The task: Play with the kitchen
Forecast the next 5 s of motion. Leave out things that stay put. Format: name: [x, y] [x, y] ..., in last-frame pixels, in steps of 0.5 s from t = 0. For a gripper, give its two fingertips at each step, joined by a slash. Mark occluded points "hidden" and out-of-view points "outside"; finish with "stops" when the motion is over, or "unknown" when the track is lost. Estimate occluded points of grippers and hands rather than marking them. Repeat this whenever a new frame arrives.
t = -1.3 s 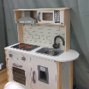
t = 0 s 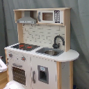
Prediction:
gripper: [3, 57]/[8, 62] [5, 58]/[10, 64] [7, 59]/[11, 65] [9, 59]/[12, 66] [10, 59]/[13, 66] [12, 60]/[14, 68] [14, 63]/[15, 71] [16, 63]/[18, 71] [19, 63]/[20, 71] [19, 63]/[19, 70] [20, 63]/[20, 70]

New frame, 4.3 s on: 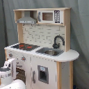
white oven door with window and gray handle: [19, 76] [19, 76] [19, 76] [18, 77] [17, 78] [15, 78] [14, 79] [12, 79] [10, 79] [8, 79] [8, 79]
gripper: [18, 63]/[19, 70] [20, 63]/[20, 70] [20, 66]/[20, 66] [19, 66]/[19, 66] [17, 67]/[17, 67] [15, 68]/[15, 68] [13, 68]/[13, 68] [11, 69]/[11, 69] [9, 69]/[9, 69] [7, 70]/[7, 70] [6, 67]/[7, 74]

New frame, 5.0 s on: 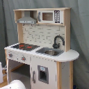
gripper: [6, 67]/[7, 74] [5, 67]/[6, 74] outside/[1, 73] outside outside outside outside outside outside [0, 43]/[0, 52] [5, 44]/[4, 52]

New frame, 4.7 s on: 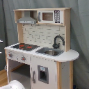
gripper: [2, 43]/[1, 51] [7, 44]/[5, 53] [12, 47]/[9, 55] [15, 49]/[12, 56] [17, 52]/[14, 58] [18, 54]/[15, 60] [18, 56]/[16, 62] [18, 58]/[17, 63] [19, 60]/[19, 64] [20, 60]/[20, 65] [19, 61]/[20, 65]

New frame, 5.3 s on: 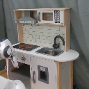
white oven door with window and gray handle: [8, 79] [8, 79] [8, 79] [8, 79] [8, 79] [8, 79] [8, 79] [8, 79] [8, 79] [6, 79] [4, 78]
gripper: [17, 62]/[18, 67] [18, 66]/[19, 71] [19, 69]/[21, 73] [20, 71]/[20, 71] [22, 73]/[22, 73] [22, 74]/[22, 74] [19, 74]/[19, 74] [16, 74]/[16, 74] [13, 75]/[13, 75] [10, 76]/[10, 76] [7, 75]/[7, 75]

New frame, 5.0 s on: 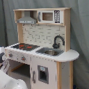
white oven door with window and gray handle: [4, 78] [2, 78] [1, 77] stops
gripper: [7, 75]/[7, 75] [2, 75]/[2, 75] [3, 72]/[3, 72] [4, 70]/[4, 70] [5, 67]/[2, 72] [6, 66]/[2, 71] [7, 65]/[3, 70] [9, 64]/[5, 69] [11, 61]/[7, 66] [10, 58]/[7, 63] [9, 54]/[5, 59]

